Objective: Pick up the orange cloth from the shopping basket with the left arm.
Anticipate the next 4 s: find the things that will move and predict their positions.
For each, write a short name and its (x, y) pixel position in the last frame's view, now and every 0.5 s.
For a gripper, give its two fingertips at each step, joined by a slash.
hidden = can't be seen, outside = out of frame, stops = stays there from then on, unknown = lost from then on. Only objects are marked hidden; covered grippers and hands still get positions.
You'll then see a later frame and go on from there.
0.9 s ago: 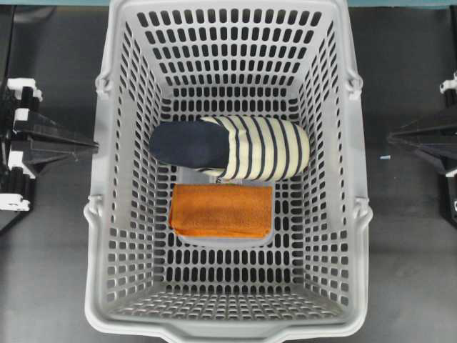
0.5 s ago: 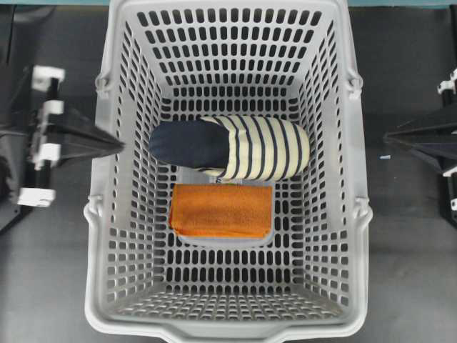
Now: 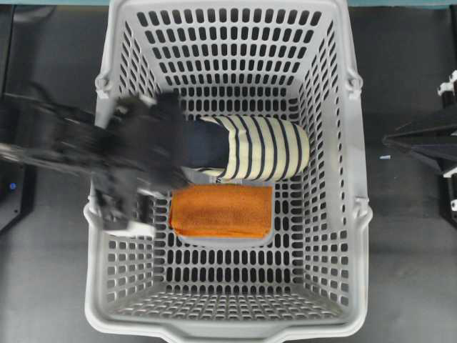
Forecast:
orange cloth: (221, 211) (221, 211) (220, 211) (223, 213) (229, 195) (225, 191) stops
robot's left gripper: (195, 177)/(195, 183) (240, 174)/(236, 228) (242, 186)/(238, 236) (244, 206)/(244, 214) (260, 180)/(259, 192) (250, 174)/(249, 187) stops
robot's right gripper: (401, 140)/(400, 129) (409, 144)/(408, 132) (410, 147)/(408, 135) (410, 147)/(409, 135) (422, 144)/(421, 132) (426, 144)/(425, 132) (427, 145)/(426, 133) (428, 148)/(426, 137) (427, 151)/(424, 140)

